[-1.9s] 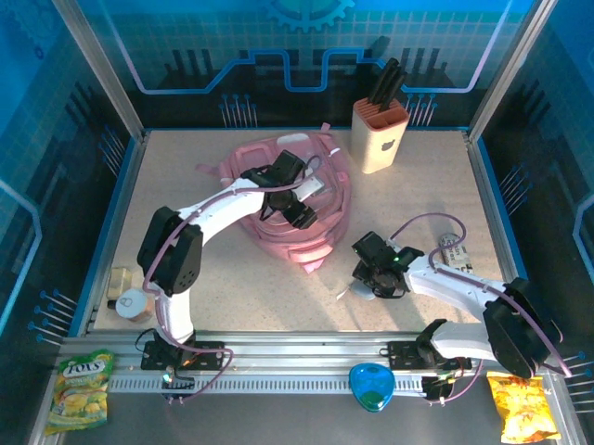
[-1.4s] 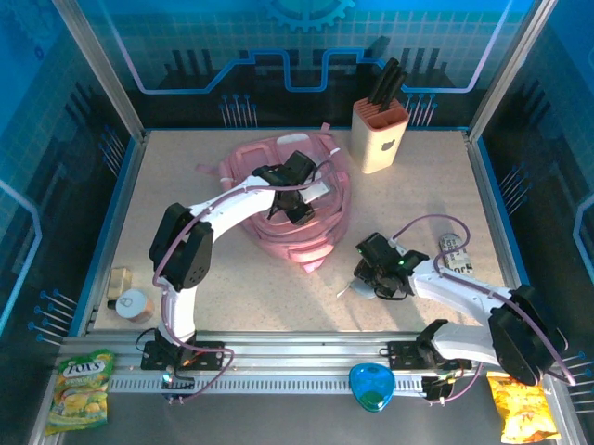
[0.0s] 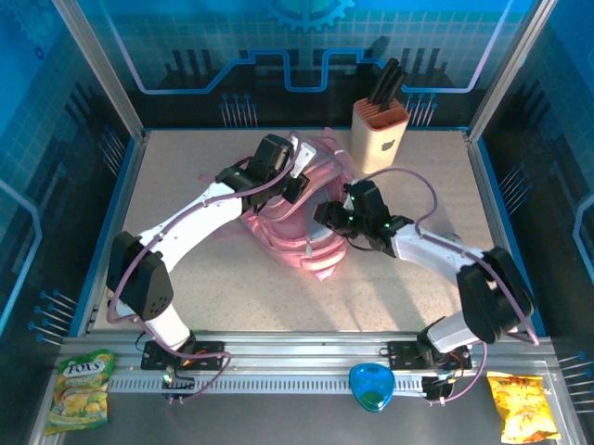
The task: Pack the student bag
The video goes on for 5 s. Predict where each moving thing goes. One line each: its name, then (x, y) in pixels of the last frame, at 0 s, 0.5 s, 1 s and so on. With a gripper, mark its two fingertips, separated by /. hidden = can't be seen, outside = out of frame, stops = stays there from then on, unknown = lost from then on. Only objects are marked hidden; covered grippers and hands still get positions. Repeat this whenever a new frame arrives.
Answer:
pink backpack: (297, 198) (298, 198) (298, 198) (298, 198) (298, 198) (298, 199) (297, 199) (296, 199) (295, 199) (287, 194) (277, 188)
light blue pencil case: (318, 215) (314, 212) (311, 210) (308, 205) (304, 199) hidden hidden hidden hidden hidden hidden
robot's left gripper: (302, 178)/(302, 179) (302, 176)/(302, 177) (302, 177)/(302, 177) (302, 178)/(302, 178) (302, 177)/(303, 177) (303, 176)/(303, 176) (292, 177)/(314, 182) (238, 204)/(252, 194) (250, 212)/(257, 205) (259, 206)/(260, 204) (249, 204)/(250, 203)
robot's right gripper: (316, 214)/(324, 219) (301, 196)/(314, 206) (322, 214)/(335, 223) (311, 220)/(319, 225) (300, 208)/(305, 211) (304, 204)/(311, 210) (339, 230)/(353, 240) (331, 228)/(349, 238) (323, 223)/(338, 231) (319, 219)/(332, 225) (312, 188)/(326, 194)

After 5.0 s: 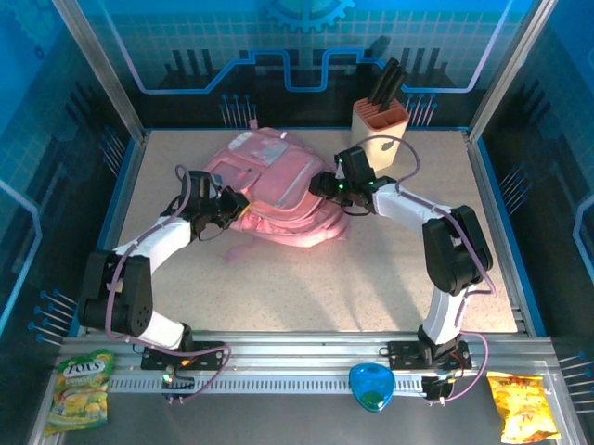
robot's left gripper: (249, 204)/(250, 204) (254, 205)/(254, 204) (256, 205)/(256, 204) (258, 206)/(258, 205) (258, 204)/(259, 204) (258, 204)/(258, 204) (257, 204)/(257, 204) (256, 204)/(256, 204) (256, 205)/(256, 205) (249, 196)/(251, 193) (217, 200)/(227, 187)
robot's right gripper: (312, 188)/(326, 193) (315, 204)/(332, 207) (274, 232)/(286, 233) (263, 226)/(273, 228) (266, 224)/(273, 225) (275, 227)/(276, 227) (300, 232)/(301, 232) (295, 232)/(298, 232) (322, 222)/(323, 222) (310, 224)/(310, 224) (263, 236)/(264, 236)

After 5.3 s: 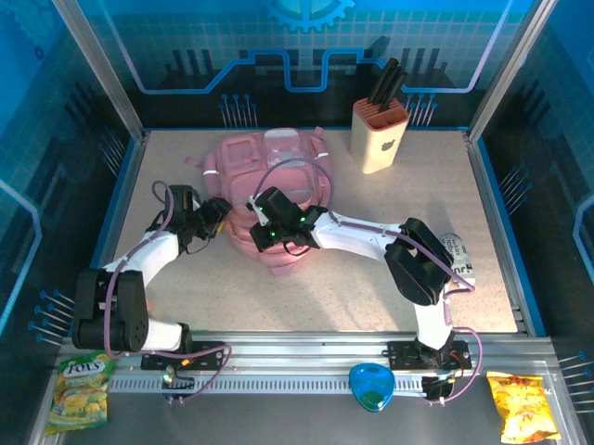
robot's left gripper: (223, 220)/(230, 208) (232, 214)/(233, 212) (234, 213)/(234, 213) (235, 213)/(235, 213) (234, 212)/(234, 212) (235, 211)/(235, 211) (222, 201)/(226, 194) (219, 213)/(224, 201) (242, 235)/(247, 224) (245, 224)/(246, 224) (245, 224)/(245, 224)
robot's right gripper: (255, 236)/(256, 235) (257, 235)/(258, 235) (291, 233)/(291, 233) (285, 234)/(291, 232) (294, 226)/(294, 225) (322, 215)/(323, 215) (298, 241)/(299, 240) (270, 242)/(271, 242) (270, 243)/(271, 243) (286, 241)/(287, 241) (319, 211)/(321, 210)

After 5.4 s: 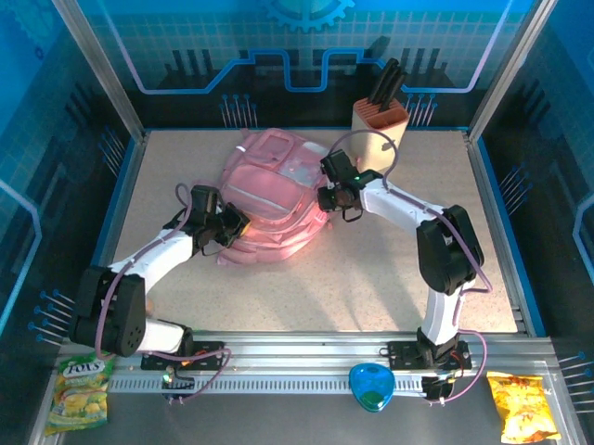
robot's left gripper: (248, 223)/(249, 223) (249, 224)/(250, 222) (249, 224)/(251, 221) (249, 224)/(251, 222) (250, 223)/(252, 220) (250, 223)/(252, 220) (251, 224)/(254, 221) (244, 225)/(252, 218) (267, 226)/(280, 224) (278, 229)/(287, 230) (281, 230)/(281, 230)
robot's right gripper: (325, 202)/(334, 201) (302, 203)/(322, 202) (283, 199)/(302, 199) (281, 224)/(298, 222) (293, 230)/(306, 223) (290, 224)/(299, 219) (287, 229)/(289, 228) (283, 235)/(294, 229) (301, 217)/(319, 216) (310, 214)/(324, 217) (312, 213)/(323, 216)

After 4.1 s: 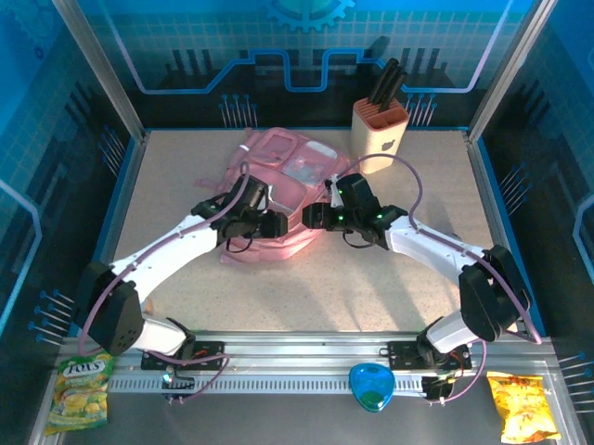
pink backpack: (282, 196) (282, 196) (282, 196) (282, 196) (282, 196) (285, 197) (288, 201) (291, 207) (294, 208) (296, 207) (299, 204)
robot's left gripper: (271, 227)/(284, 227) (279, 229)/(286, 230) (281, 229)/(281, 229) (285, 227)/(285, 227) (282, 227)/(282, 227) (260, 221)/(261, 221) (283, 228)/(283, 228) (299, 232)/(299, 232) (287, 235)/(287, 235) (257, 228)/(258, 228) (253, 215)/(256, 215)
robot's right gripper: (305, 216)/(322, 217) (310, 214)/(324, 217) (312, 212)/(322, 216) (300, 206)/(308, 213) (298, 206)/(300, 208) (305, 205)/(308, 207) (322, 202)/(332, 212) (325, 213)/(333, 223) (327, 214)/(329, 216) (333, 208)/(335, 209) (332, 205)/(334, 206)

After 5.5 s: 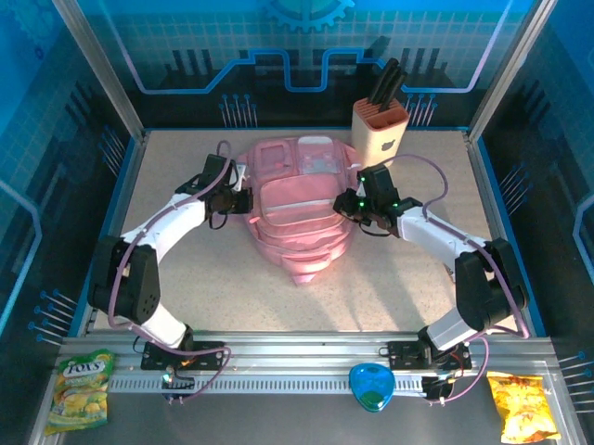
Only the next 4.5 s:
white bottle with black lettering: (457, 260) (457, 260) (457, 260) (457, 260) (457, 260) (457, 260) (456, 260) (452, 258) (444, 252) (438, 246)
robot's left gripper: (249, 203)/(250, 203) (246, 215)/(256, 219) (255, 214)/(261, 219) (257, 216)/(258, 216) (225, 183)/(250, 190) (209, 183)/(242, 180) (215, 181)/(247, 179) (220, 181)/(251, 180) (230, 182)/(259, 183) (285, 201)/(304, 219)
robot's right gripper: (336, 206)/(339, 207) (338, 202)/(341, 203) (339, 202)/(341, 203) (338, 201)/(342, 203) (365, 198)/(388, 207) (433, 230)/(464, 246) (442, 248)/(472, 266) (433, 249)/(461, 267) (435, 256)/(452, 267) (421, 241)/(439, 251)

